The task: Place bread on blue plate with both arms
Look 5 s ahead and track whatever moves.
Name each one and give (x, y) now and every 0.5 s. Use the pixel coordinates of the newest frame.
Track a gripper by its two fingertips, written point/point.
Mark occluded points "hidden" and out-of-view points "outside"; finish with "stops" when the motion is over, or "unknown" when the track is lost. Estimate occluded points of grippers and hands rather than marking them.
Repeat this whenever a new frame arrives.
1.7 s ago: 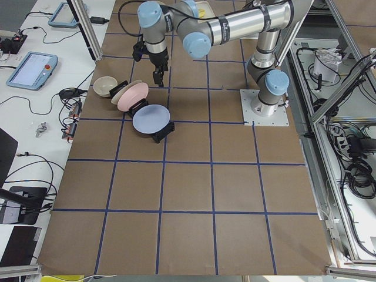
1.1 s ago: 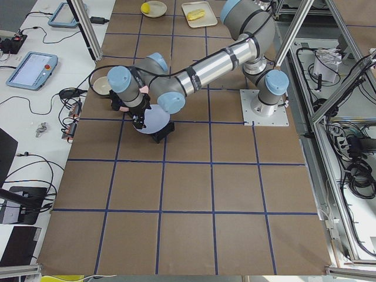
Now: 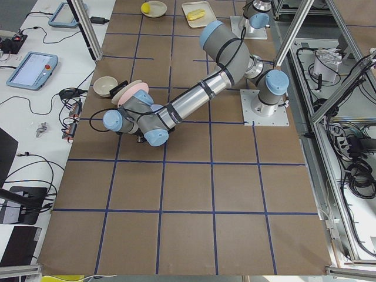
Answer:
blue plate: (151, 119) (150, 118) hidden hidden hidden (186, 54) (179, 46) (176, 47) (175, 50) (176, 52) (176, 53)
robot's left gripper: (150, 135)/(151, 125) (150, 130)/(150, 129) (151, 126)/(151, 125) (158, 114)/(158, 112) (173, 85)/(173, 84) (182, 67)/(182, 66) (179, 57)/(179, 56) (175, 55)/(175, 54) (175, 57)/(175, 56) (172, 63)/(173, 58) (167, 69)/(169, 58)
robot's right gripper: outside outside outside outside outside outside outside outside outside outside (198, 4)/outside

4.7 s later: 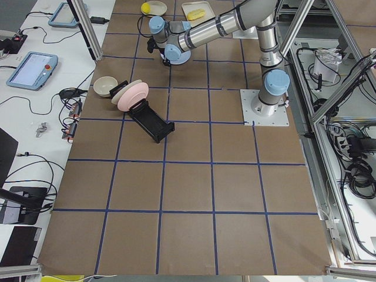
yellow bread: (196, 15) (196, 15) hidden hidden hidden (192, 19) (187, 27) (180, 37) (174, 46) (172, 48) (170, 49)
robot's left gripper: (170, 65)/(172, 58) (167, 70)/(169, 57) (173, 63)/(175, 52) (183, 53)/(185, 42) (182, 50)/(184, 39) (184, 47)/(186, 34) (184, 46)/(185, 33) stops
robot's right gripper: outside (199, 7)/(192, 1) (198, 11)/(191, 5) (200, 15)/(193, 9) (200, 16)/(197, 12) (195, 19)/(195, 19) (189, 20)/(188, 19) (181, 37)/(181, 36) (177, 48)/(176, 47) (173, 50)/(170, 44) (171, 35)/(168, 28)

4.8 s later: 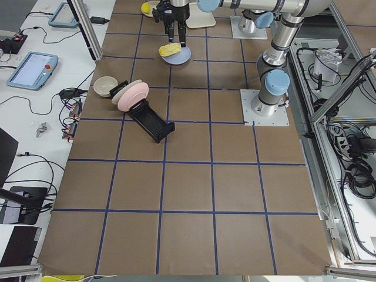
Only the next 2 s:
robot's right gripper: (170, 42)/(167, 35) (176, 15)/(174, 8) outside outside outside

